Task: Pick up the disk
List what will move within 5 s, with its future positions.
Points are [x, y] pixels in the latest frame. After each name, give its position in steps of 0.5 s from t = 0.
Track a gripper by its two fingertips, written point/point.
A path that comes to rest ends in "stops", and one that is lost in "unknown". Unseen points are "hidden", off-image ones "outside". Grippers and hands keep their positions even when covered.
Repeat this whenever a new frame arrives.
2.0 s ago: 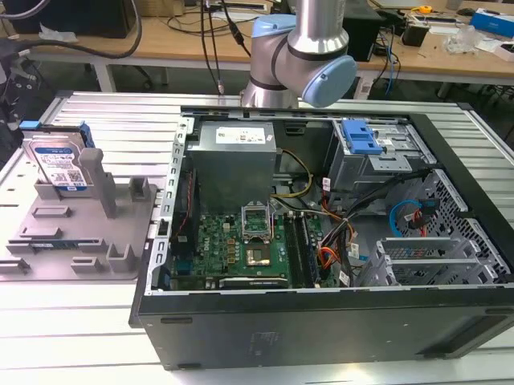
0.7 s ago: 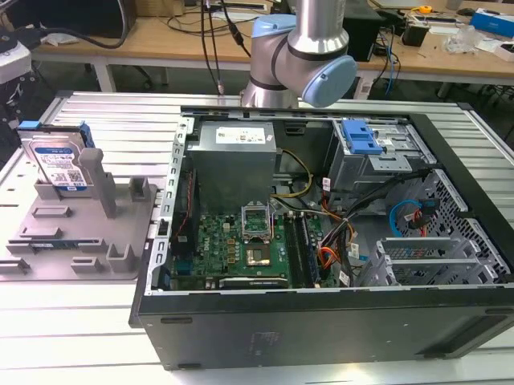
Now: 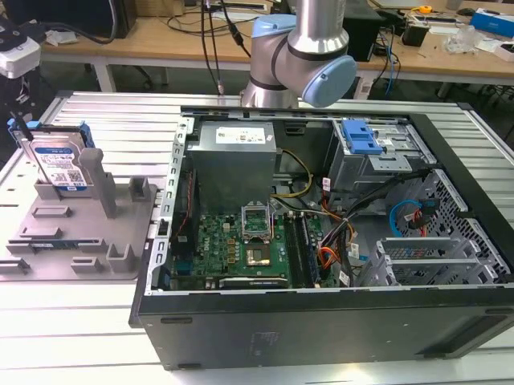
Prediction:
black two-finger gripper: [31, 140]/[0, 154] [32, 138]/[0, 155] [32, 137]/[0, 157] [32, 135]/[0, 158] [32, 135]/[1, 160] [32, 134]/[3, 161] [32, 134]/[5, 161] [32, 134]/[8, 161] [33, 133]/[10, 159] [35, 128]/[14, 153] [40, 116]/[21, 139]

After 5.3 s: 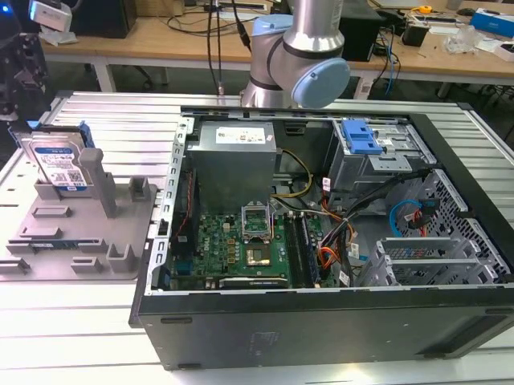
black two-finger gripper: [43, 109]/[25, 131] [39, 109]/[21, 131] [35, 109]/[18, 130] [32, 108]/[14, 130] [31, 110]/[14, 131] [34, 113]/[16, 134] [37, 116]/[19, 138] [40, 119]/[22, 142] [41, 121]/[23, 144] [42, 123]/[25, 145] [43, 124]/[26, 147]

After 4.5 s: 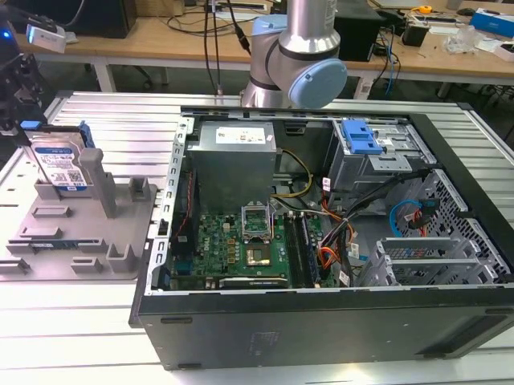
black two-finger gripper: [42, 123]/[25, 145] [43, 124]/[26, 147] [45, 126]/[28, 148] [47, 128]/[31, 150] [45, 131]/[32, 151] [44, 134]/[33, 151] [43, 137]/[35, 152] [41, 141]/[36, 151] stops

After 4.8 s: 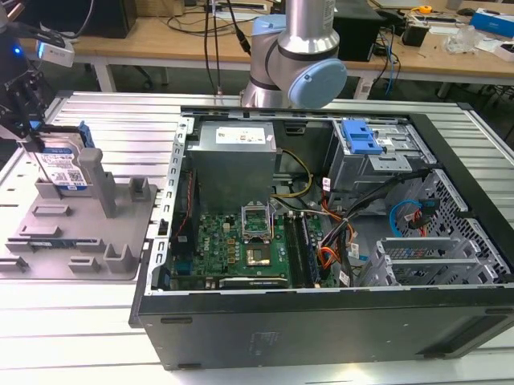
hard disk in blue caddy: [59, 160] [59, 160] [58, 160] [58, 157] [56, 155] [54, 149] [51, 142] [46, 131] [41, 120] [35, 105] [28, 87]
black two-finger gripper: [41, 142]/[37, 151] [41, 142]/[37, 151] [41, 141]/[37, 150] [40, 139]/[36, 148] [38, 135]/[34, 144] [35, 130]/[31, 138] [30, 122]/[26, 131] [24, 110]/[20, 119] [17, 95]/[13, 104] [8, 79]/[4, 88] [2, 67]/[0, 76]

